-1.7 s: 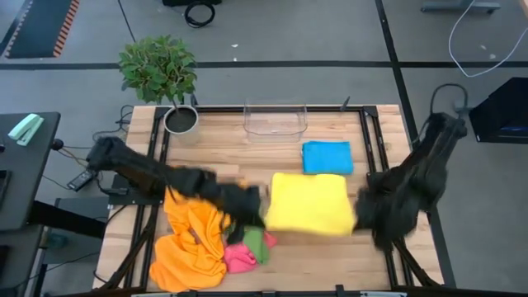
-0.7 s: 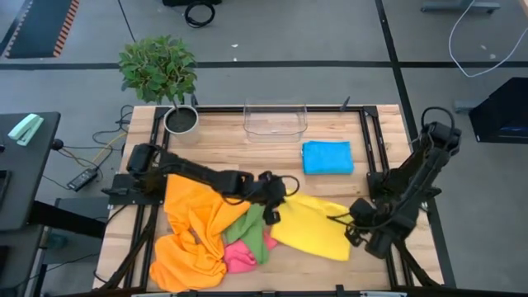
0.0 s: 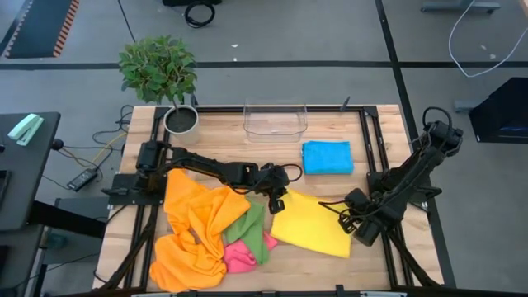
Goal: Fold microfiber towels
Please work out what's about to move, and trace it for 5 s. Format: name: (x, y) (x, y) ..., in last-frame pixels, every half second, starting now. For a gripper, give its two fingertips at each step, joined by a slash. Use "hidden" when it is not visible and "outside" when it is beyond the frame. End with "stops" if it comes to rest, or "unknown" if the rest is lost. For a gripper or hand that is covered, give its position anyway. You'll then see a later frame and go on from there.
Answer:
robot's left gripper: (286, 191)/(287, 193) (285, 190)/(286, 195) (287, 212)/(287, 213) (285, 234)/(285, 235) (293, 215)/(293, 216) (286, 215)/(286, 216) (295, 233)/(295, 233) (285, 228)/(284, 228) (283, 241)/(283, 242) (296, 243)/(296, 244) (262, 235)/(262, 235)
robot's right gripper: (351, 211)/(352, 211) (355, 212)/(360, 209) (350, 216)/(351, 216) (342, 195)/(342, 195) (334, 228)/(335, 228) (350, 222)/(350, 222) (327, 232)/(327, 232) (310, 261)/(310, 261) (328, 268)/(328, 267) (322, 263)/(322, 262) (327, 272)/(327, 271)

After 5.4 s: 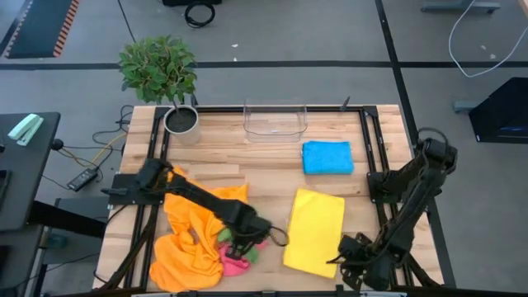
pink microfiber towel: (240, 257) (227, 239) (229, 232) stops
green microfiber towel: (242, 233) (232, 212) (232, 204) stops
robot's left gripper: (240, 241)/(240, 242) (233, 211)/(233, 211) (267, 231)/(266, 233) (285, 249)/(279, 257) (289, 245)/(282, 249) (290, 247)/(284, 251) (292, 256)/(286, 259) (290, 256)/(286, 260) (290, 251)/(286, 253) (290, 259)/(286, 261) (290, 257)/(288, 258)
robot's right gripper: (342, 266)/(342, 266) (340, 265)/(340, 265) (336, 278)/(336, 273) (337, 287)/(334, 276) (336, 288)/(334, 277) (336, 288)/(334, 277) (338, 290)/(336, 279) (339, 285)/(336, 274) stops

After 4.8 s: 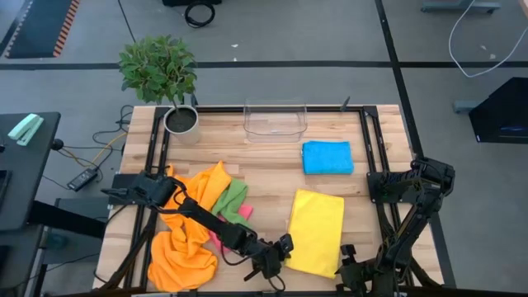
yellow microfiber towel: (315, 233) (314, 233) (316, 236) (315, 233) (313, 221) (312, 211) (311, 206) stops
robot's left gripper: (291, 257)/(287, 259) (289, 259)/(287, 260) (289, 259)/(288, 260) (287, 263)/(287, 264) (286, 248)/(286, 249) (291, 201)/(291, 202) (291, 191)/(291, 191) (292, 185)/(295, 189) (295, 192)/(297, 194) (303, 184)/(304, 184) (301, 185)/(301, 186)
robot's right gripper: (339, 285)/(336, 274) (337, 281)/(334, 271) (336, 281)/(334, 274) (337, 274)/(337, 273) (338, 235)/(338, 234) (335, 205)/(335, 204) (339, 202)/(339, 202) (340, 200)/(340, 200) (337, 196)/(340, 195) (331, 207)/(334, 205) (333, 214)/(333, 213)

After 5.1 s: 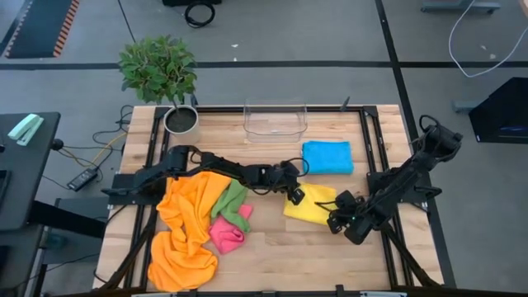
yellow microfiber towel: (311, 204) (311, 205) (312, 203) (313, 201) (312, 201) (312, 201) (313, 201) (316, 198) (324, 174) (328, 159) (328, 157)
robot's left gripper: (299, 185)/(299, 185) (309, 191)/(309, 191) (300, 214)/(300, 214) (295, 202)/(297, 204) (281, 195)/(293, 203) (282, 192)/(294, 199) (287, 194)/(293, 197) (295, 195)/(295, 195) (313, 170)/(313, 170) (308, 152)/(308, 152) (306, 153)/(307, 153)
robot's right gripper: (333, 214)/(333, 214) (338, 201)/(338, 201) (335, 194)/(335, 194) (333, 194)/(334, 194) (334, 203)/(341, 201) (329, 203)/(337, 203) (328, 202)/(332, 201) (329, 200)/(329, 200) (347, 172)/(347, 172) (348, 151)/(348, 151) (346, 153)/(346, 153)

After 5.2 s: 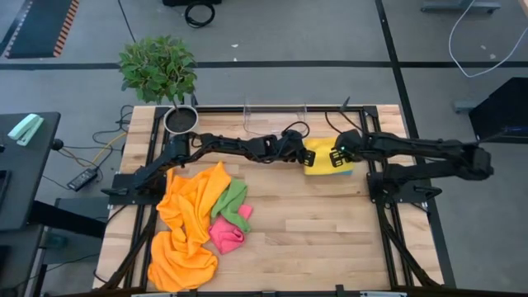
pink microfiber towel: (229, 232) (229, 232) (229, 232) (229, 232) (229, 232) (229, 232) (233, 229) (250, 217) (274, 209) (300, 213) (307, 222)
robot's left gripper: (308, 152)/(309, 153) (316, 153)/(318, 155) (309, 163)/(309, 163) (257, 199)/(259, 203) (239, 219)/(237, 235) (223, 207)/(226, 220) (214, 214)/(215, 225) (215, 214)/(216, 226) (228, 208)/(230, 219) (251, 204)/(254, 214) (277, 202)/(280, 211)
robot's right gripper: (346, 154)/(346, 154) (345, 152)/(348, 151) (343, 148)/(351, 144) (323, 183)/(329, 178) (311, 206)/(315, 198) (278, 209)/(283, 204) (248, 211)/(255, 208) (251, 207)/(251, 206) (289, 184)/(289, 184) (336, 243)/(336, 243) (343, 254)/(346, 249)

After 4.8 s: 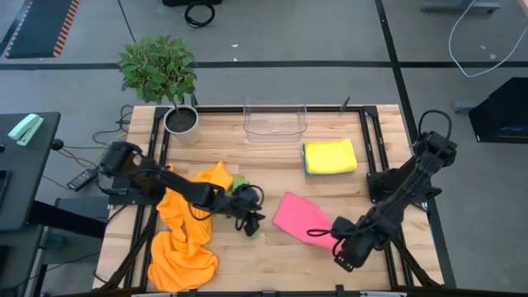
pink microfiber towel: (306, 221) (308, 223) (309, 225) (309, 225) (307, 226) (284, 233) (284, 233) (284, 234) (283, 232) (280, 228) (278, 225)
robot's left gripper: (262, 209)/(266, 217) (290, 186)/(292, 196) (287, 190)/(288, 198) (288, 192)/(289, 195) (287, 203)/(287, 203) (246, 252)/(246, 253) (240, 260)/(240, 261) (242, 256)/(242, 257) (240, 256)/(240, 256) (238, 255)/(238, 255) (246, 241)/(246, 241)
robot's right gripper: (347, 252)/(348, 250) (340, 253)/(344, 247) (341, 253)/(345, 247) (341, 253)/(345, 246) (341, 246)/(345, 239) (324, 240)/(328, 236) (292, 208)/(296, 205) (275, 219)/(280, 214) (287, 214)/(288, 214) (326, 188)/(326, 188) (288, 221)/(292, 217)

